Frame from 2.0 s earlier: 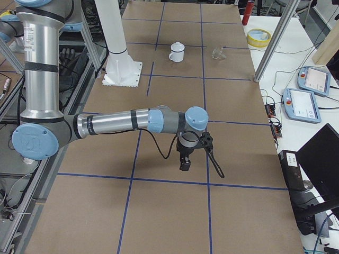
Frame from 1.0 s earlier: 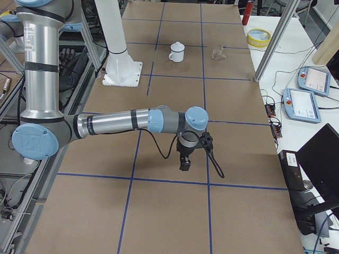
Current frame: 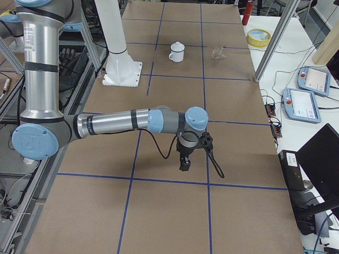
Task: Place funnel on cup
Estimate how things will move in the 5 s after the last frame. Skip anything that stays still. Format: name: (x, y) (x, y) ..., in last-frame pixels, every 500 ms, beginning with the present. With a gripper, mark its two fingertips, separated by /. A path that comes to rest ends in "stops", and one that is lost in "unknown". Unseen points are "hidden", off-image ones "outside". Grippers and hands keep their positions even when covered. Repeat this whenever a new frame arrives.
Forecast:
white round lid with knob: (177, 47) (177, 47) (177, 47) (177, 47) (177, 47) (177, 47) (177, 47) (178, 44) (178, 41) (176, 35) (173, 28)
robot's left gripper: outside/(195, 3) (186, 20)/(187, 24) (182, 36)/(184, 41) (178, 41)/(180, 47) (177, 42)/(179, 48) (177, 43)/(179, 48) (177, 44)/(178, 48) (176, 45)/(177, 48) (177, 41)/(177, 43) (174, 23)/(174, 25) (171, 30)/(171, 32)

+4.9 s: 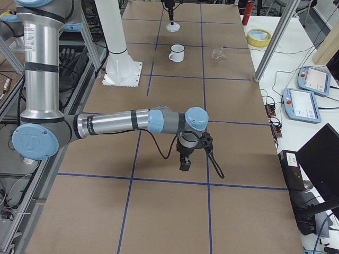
white round lid with knob: (173, 27) (172, 34) (170, 41) (169, 47) stops
clear funnel: (218, 53) (218, 53) (218, 53) (218, 53) (218, 53) (218, 53) (218, 53) (218, 53) (218, 53) (218, 48) (217, 43)
robot's left gripper: (171, 27)/(171, 29) (169, 41)/(169, 43) (169, 45)/(169, 47) (169, 45)/(169, 47) (172, 37)/(174, 42) (183, 34)/(189, 35) (201, 42)/(210, 40) (213, 49)/(222, 45) (217, 52)/(226, 47) (220, 52)/(225, 49) (225, 47)/(225, 46)

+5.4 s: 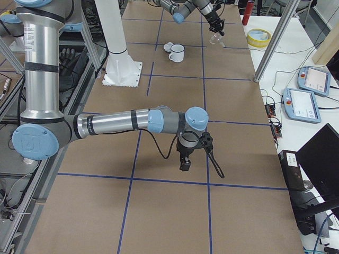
clear funnel: (217, 40) (201, 33) (186, 29) (177, 36) (177, 42) (177, 45) stops
robot's left gripper: (222, 38)/(222, 37) (205, 29)/(206, 28) (186, 33)/(186, 34) (182, 41)/(182, 41) (180, 50)/(181, 50) (179, 51)/(180, 52) (179, 52)/(179, 52) (179, 52)/(179, 53) (178, 48)/(181, 53) (182, 32)/(183, 38) (190, 10)/(188, 16)

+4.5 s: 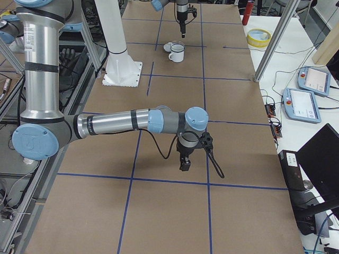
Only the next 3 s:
robot's left gripper: (182, 32)/(183, 38) (190, 10)/(188, 16) outside outside stops

